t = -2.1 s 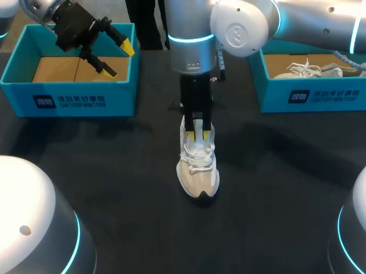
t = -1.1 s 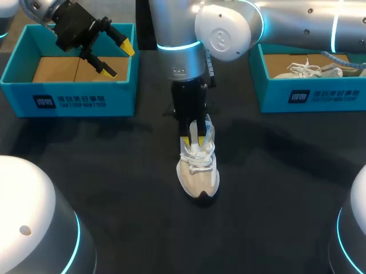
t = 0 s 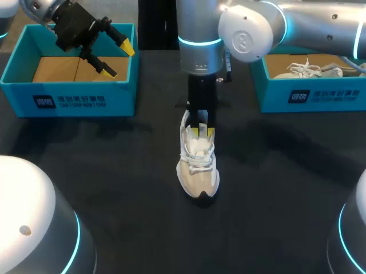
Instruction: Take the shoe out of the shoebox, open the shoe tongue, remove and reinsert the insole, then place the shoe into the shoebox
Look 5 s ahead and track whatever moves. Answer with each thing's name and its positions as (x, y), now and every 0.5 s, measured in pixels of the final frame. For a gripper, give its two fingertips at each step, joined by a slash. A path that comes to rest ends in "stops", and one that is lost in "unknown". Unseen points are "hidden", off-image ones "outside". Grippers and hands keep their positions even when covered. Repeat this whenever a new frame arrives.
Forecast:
beige and white sneaker: (198, 153) (198, 153) (198, 153) (198, 153) (198, 153) (198, 153) (198, 153) (198, 153) (195, 153) (189, 145) (197, 124)
robot's right gripper: (199, 135)/(207, 135) (195, 126)/(205, 125) (196, 131)/(205, 129) (196, 116)/(205, 110) (197, 110)/(202, 100) (197, 112)/(198, 96) (198, 118)/(199, 99) (196, 118)/(197, 106) (197, 118)/(197, 114) (195, 113)/(195, 110) (198, 88)/(198, 85)

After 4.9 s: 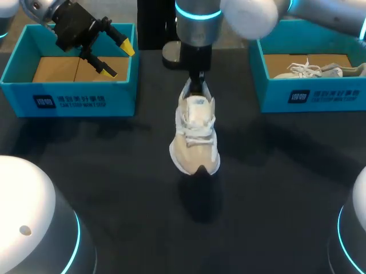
beige and white sneaker: (196, 128) (201, 108) (202, 107) (202, 107) (220, 94) (244, 77) (267, 60) (278, 53) (286, 48) (295, 44) (317, 37)
robot's right gripper: (196, 94)/(197, 90) (201, 69)/(200, 65) (200, 68)/(200, 64) (200, 68)/(200, 64) (213, 59)/(213, 56) (241, 41)/(241, 37) (268, 29)/(269, 25) (281, 20)/(281, 17) (282, 20)/(282, 17) (293, 16)/(293, 13) (316, 9)/(316, 6)

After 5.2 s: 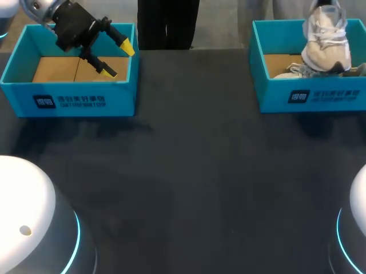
beige and white sneaker: (326, 34) (329, 31) (331, 28) (329, 25) (324, 21) (319, 17) (317, 17) (316, 18) (315, 19) (316, 28) (316, 39)
robot's right gripper: (323, 8)/(323, 5) (344, 8)/(344, 5) (352, 5)/(353, 3) (355, 4)/(358, 2) (359, 2)/(363, 1) (362, 7)/(365, 6) (363, 7)/outside (363, 7)/outside (362, 11)/outside (359, 25)/(363, 23) (362, 35)/(365, 34)

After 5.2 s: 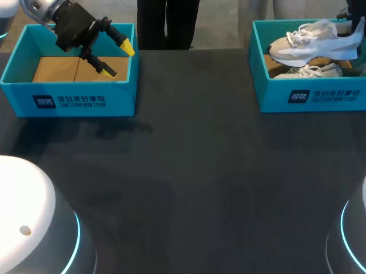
beige and white sneaker: (317, 44) (317, 46) (318, 43) (320, 34) (321, 31) (319, 35) (317, 39) (316, 42) (314, 47) (312, 51) (312, 53)
robot's right gripper: (361, 38)/(365, 37) (361, 41)/(365, 40) (362, 37)/(365, 36) (365, 25)/outside (365, 23)/outside (363, 26)/outside (360, 34)/(364, 34) (359, 37)/(363, 36) (356, 43)/(360, 42) (354, 48)/(358, 48) (354, 51)/(358, 50)

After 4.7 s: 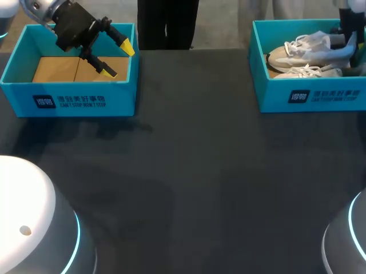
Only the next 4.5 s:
robot's left gripper: (131, 55)/(116, 75) (131, 55)/(116, 75) (131, 55)/(116, 75) (131, 55)/(116, 75) (132, 55)/(116, 75) (131, 55)/(116, 75) (132, 54)/(116, 74) (153, 34)/(135, 60) (151, 32)/(138, 58) (147, 32)/(142, 57)
robot's right gripper: (354, 50)/(358, 49) (353, 52)/(357, 51) (352, 53)/(359, 52) (341, 47)/(362, 44) (337, 36)/(364, 34) (332, 35)/(360, 30) (330, 34)/(358, 28) (328, 34)/(357, 27) (328, 38)/(356, 31) (324, 43)/(352, 37)

